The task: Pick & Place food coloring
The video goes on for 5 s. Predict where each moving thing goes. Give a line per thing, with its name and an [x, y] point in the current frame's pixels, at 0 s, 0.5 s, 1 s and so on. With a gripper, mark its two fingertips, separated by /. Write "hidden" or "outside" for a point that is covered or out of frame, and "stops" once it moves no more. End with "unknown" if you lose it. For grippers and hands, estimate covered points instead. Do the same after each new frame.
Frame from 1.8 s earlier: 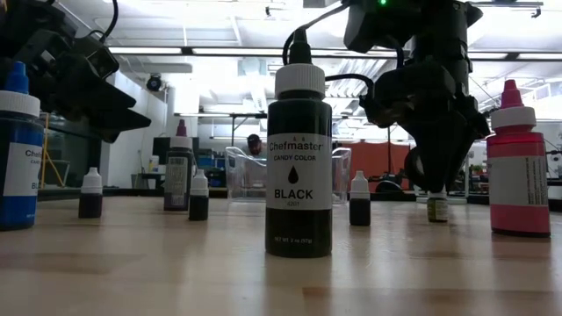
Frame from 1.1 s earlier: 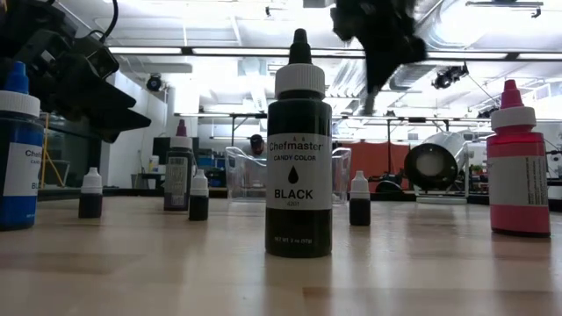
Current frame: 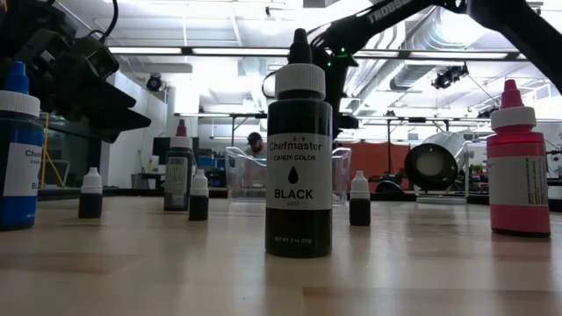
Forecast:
right gripper: [305, 147]/[308, 147] [308, 161]/[312, 161] [311, 172]/[314, 172] [311, 174]/[314, 174] [309, 173]/[317, 173] [303, 142]/[313, 143] [299, 95]/[307, 98] [305, 61]/[309, 69] [345, 93]/[341, 95] [377, 148]/[370, 148] [394, 171]/[373, 179]

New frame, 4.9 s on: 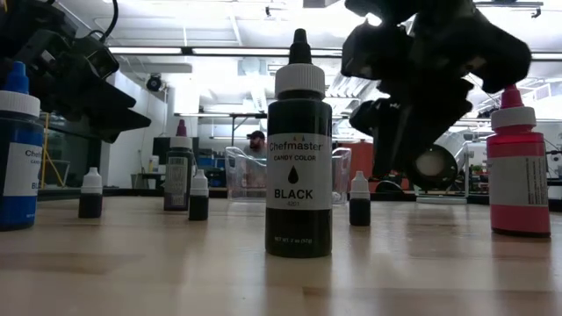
right gripper: [398, 170]/[377, 178] [378, 176]/[359, 184] [366, 181]/[349, 187] [365, 182]/[351, 187] [364, 184]/[353, 188] [362, 187]/[354, 188] [357, 182]/[352, 182] [338, 149]/[337, 150] [320, 117]/[321, 118] [304, 100]/[308, 102] [312, 138]/[315, 139]

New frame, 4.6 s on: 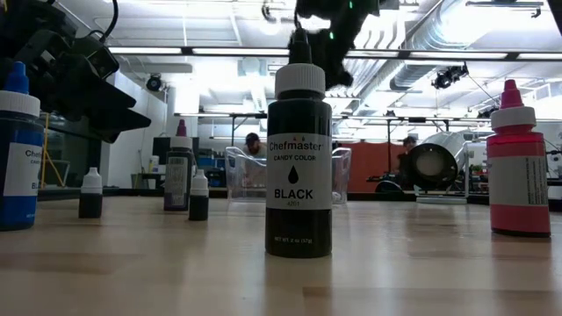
right gripper: [304, 110]/[307, 111] [313, 144]/[317, 145] [319, 170]/[323, 170] [319, 175]/[322, 175] [317, 176]/[325, 176] [316, 160]/[323, 161] [321, 116]/[327, 117] [353, 81]/[358, 79] [430, 56]/[429, 52] [516, 56]/[494, 40] [510, 77]/[511, 71]

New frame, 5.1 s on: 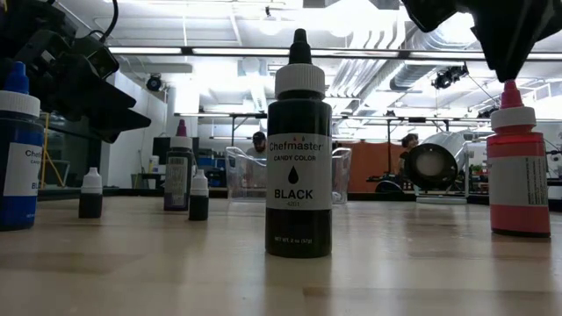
pink food coloring bottle: [517, 163] [516, 162] [515, 162] [515, 163] [515, 163] [515, 163] [515, 163] [515, 163] [515, 163] [508, 163] [478, 135]
right gripper: [504, 82]/[512, 79] [506, 87]/[513, 89] [507, 92]/[515, 100] [506, 91]/[516, 99] [504, 98]/[521, 109] [503, 105]/[526, 119] [501, 111]/[529, 125] [499, 117]/[529, 127] [505, 118]/[525, 127] [503, 118]/[517, 125] [474, 93]/[489, 100]

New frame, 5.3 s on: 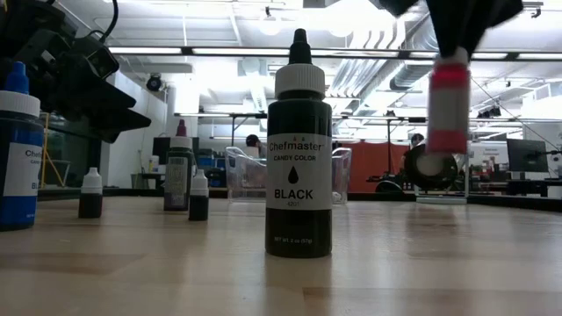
pink food coloring bottle: [450, 95] [349, 30] [304, 41] [290, 77] hidden hidden hidden [321, 163] [324, 170] stops
right gripper: [447, 57]/[460, 63] [363, 2]/[369, 5] [317, 16]/[323, 21] [302, 59]/[306, 62] [302, 95]/[306, 97] [313, 124]/[318, 124] [326, 142]/[332, 142] [328, 154]/[335, 154] [329, 160]/[335, 159] [327, 161]/[337, 160] [324, 156]/[336, 156]

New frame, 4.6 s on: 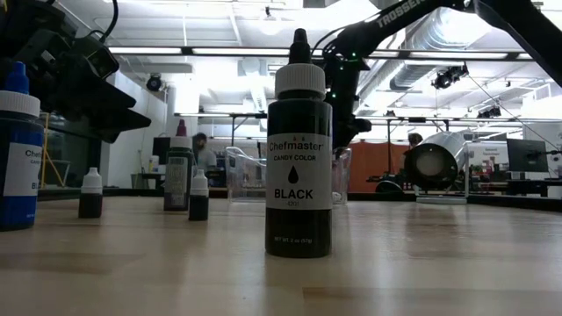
right gripper: [327, 161]/[337, 160] [323, 155]/[336, 155] [320, 149]/[334, 149] [308, 122]/[321, 124] [306, 92]/[313, 97] [325, 111]/[327, 112] [344, 129]/[341, 127] [335, 154]/[328, 153] [327, 175]/[317, 175] [323, 183]/[313, 183] [320, 188]/[312, 188]

